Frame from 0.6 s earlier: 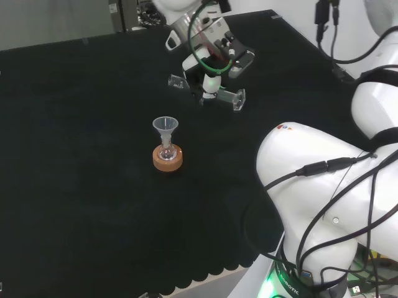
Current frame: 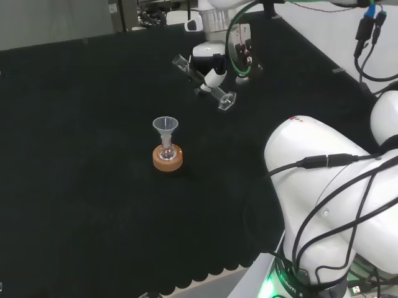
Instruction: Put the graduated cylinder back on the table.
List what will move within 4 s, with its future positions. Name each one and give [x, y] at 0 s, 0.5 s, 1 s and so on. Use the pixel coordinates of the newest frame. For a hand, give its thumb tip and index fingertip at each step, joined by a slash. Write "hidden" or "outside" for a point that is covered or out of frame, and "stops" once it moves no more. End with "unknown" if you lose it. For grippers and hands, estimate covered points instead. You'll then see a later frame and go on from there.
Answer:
clear graduated cylinder: [204, 82] [195, 84] [187, 86] [187, 91] [186, 95] [187, 96] [188, 95] stops
robot hand: [198, 91]/[191, 78] [189, 92]/[183, 79] [181, 93]/[177, 80] [180, 98]/[178, 85] [178, 102]/[178, 89] [179, 103]/[177, 90] [182, 100]/[177, 88] [184, 94]/[176, 82] [185, 85]/[175, 69]

